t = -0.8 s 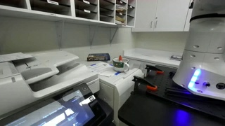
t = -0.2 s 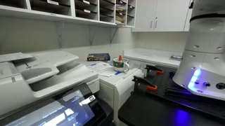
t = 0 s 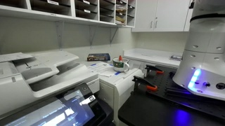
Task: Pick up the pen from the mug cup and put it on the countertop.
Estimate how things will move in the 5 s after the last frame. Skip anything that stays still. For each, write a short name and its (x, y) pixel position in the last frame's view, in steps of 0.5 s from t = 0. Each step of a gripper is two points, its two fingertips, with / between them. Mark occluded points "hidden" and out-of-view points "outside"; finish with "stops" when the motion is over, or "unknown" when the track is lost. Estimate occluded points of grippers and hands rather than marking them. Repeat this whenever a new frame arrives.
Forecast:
pen with orange cap: (121, 62) (121, 62) (121, 62) (121, 62) (121, 62) (121, 62) (120, 63) (119, 63) (119, 62) (118, 60) (115, 54)
gripper: outside (120, 28)/(107, 28) (127, 39)/(115, 39) (127, 39)/(115, 40) (126, 50)/(116, 50) (125, 55)/(116, 55) (126, 59)/(118, 60) (124, 61)/(117, 62) (120, 63)/(116, 64) (118, 62)/(116, 62) (115, 54)/(113, 54)

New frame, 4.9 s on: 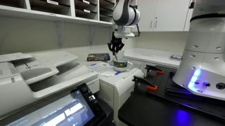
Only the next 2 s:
pen with orange cap: (115, 55) (112, 52) (104, 58) (98, 65) (89, 66)
gripper: (116, 55)/(114, 55) (113, 52)/(111, 52) (104, 60)/(102, 60) (104, 59)/(98, 59) (110, 50)/(100, 49)

